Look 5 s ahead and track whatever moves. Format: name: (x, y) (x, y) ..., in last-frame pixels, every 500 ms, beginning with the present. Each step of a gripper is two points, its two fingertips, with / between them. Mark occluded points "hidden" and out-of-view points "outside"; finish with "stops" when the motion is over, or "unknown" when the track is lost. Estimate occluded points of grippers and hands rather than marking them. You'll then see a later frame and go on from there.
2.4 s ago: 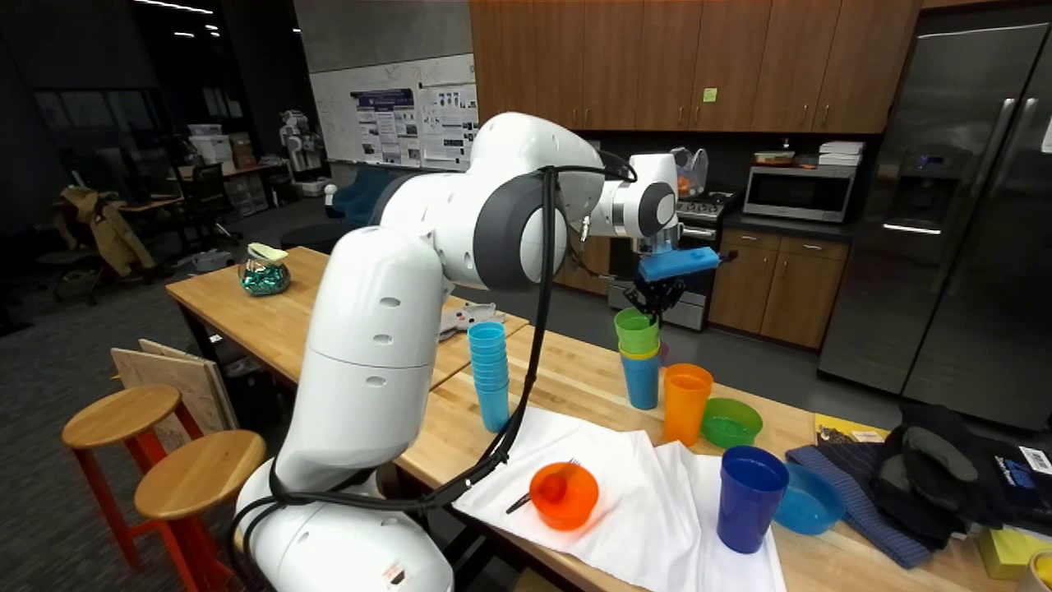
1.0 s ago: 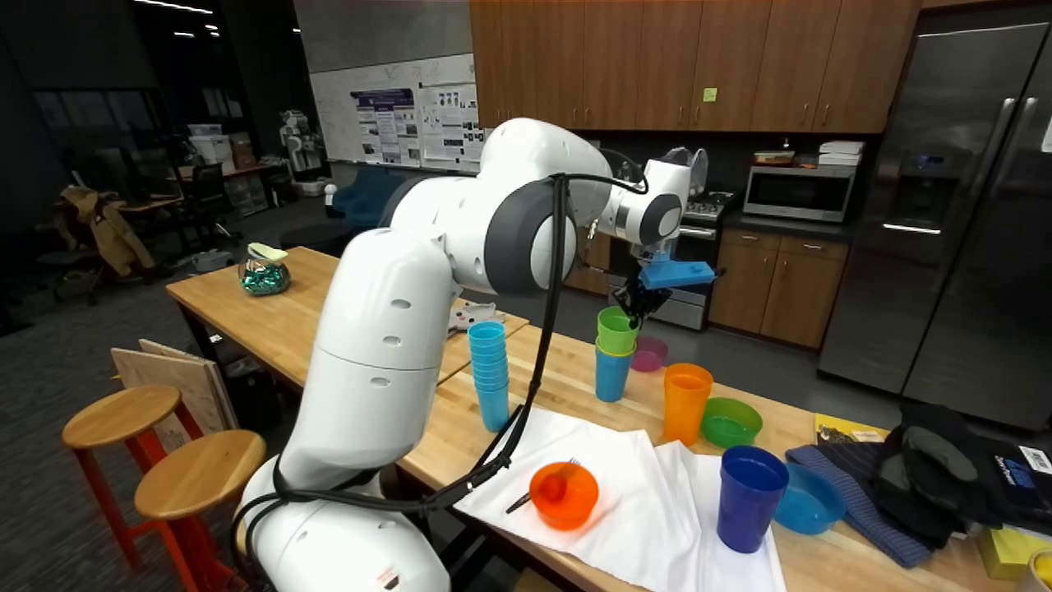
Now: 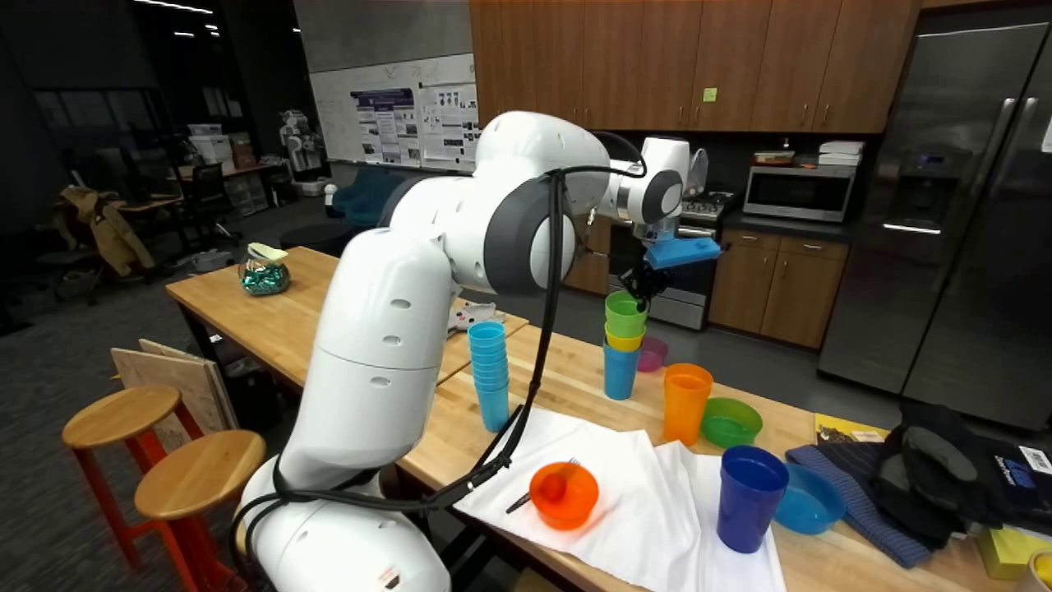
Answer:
green plastic cup: (625, 319) (630, 310) (633, 300) (634, 289) (637, 269) (647, 263) (671, 284) (695, 304) (674, 314) (656, 316) (644, 310)
yellow plastic cup: (621, 349) (629, 340) (633, 329) (635, 317) (640, 299) (653, 296) (677, 320) (702, 344) (679, 352) (662, 353) (648, 346)
gripper: (645, 311)/(642, 312) (651, 299)/(648, 300) (652, 290)/(650, 291) (653, 278)/(651, 279) (657, 255)/(655, 256) (665, 243)/(662, 244) (697, 256)/(694, 257) (726, 297)/(722, 297) (704, 312)/(700, 313) (679, 306)/(675, 306) (673, 301)/(669, 301)

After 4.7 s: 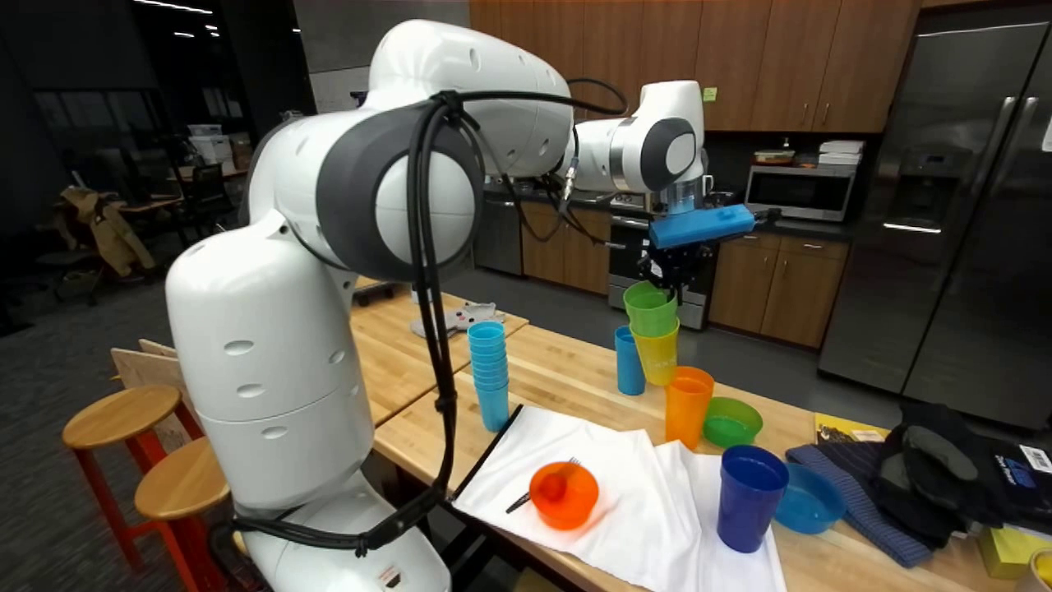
green plastic cup: (651, 316) (638, 307) (595, 304) (590, 337) (587, 337) (586, 341) (590, 332) (595, 331) (595, 337) (586, 337) (584, 335)
yellow plastic cup: (657, 352) (641, 343) (595, 337) (590, 370) (587, 370) (587, 375) (592, 367) (597, 364) (595, 368) (587, 368) (584, 367)
gripper: (677, 305)/(674, 306) (662, 297)/(658, 298) (616, 296)/(613, 297) (610, 329)/(608, 329) (608, 330)/(605, 331) (606, 330)/(604, 331) (609, 323)/(606, 324) (614, 320)/(612, 321) (612, 327)/(610, 328) (601, 326)/(599, 326) (600, 325)/(598, 326)

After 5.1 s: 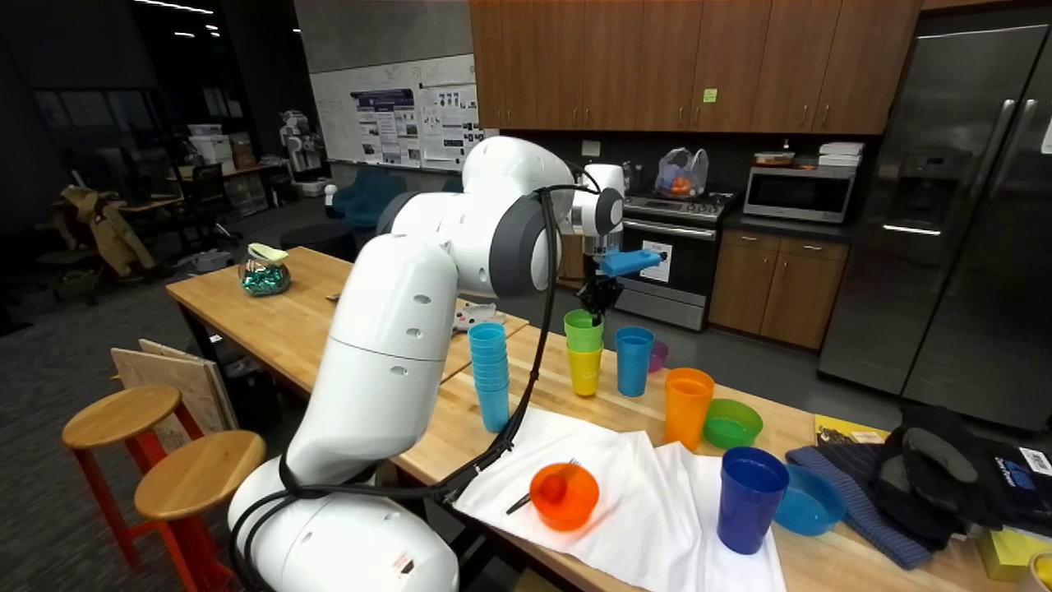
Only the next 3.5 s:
gripper: (600, 325)/(598, 326) (605, 323)/(595, 327) (607, 320)/(592, 326) (602, 289)/(572, 299) stops

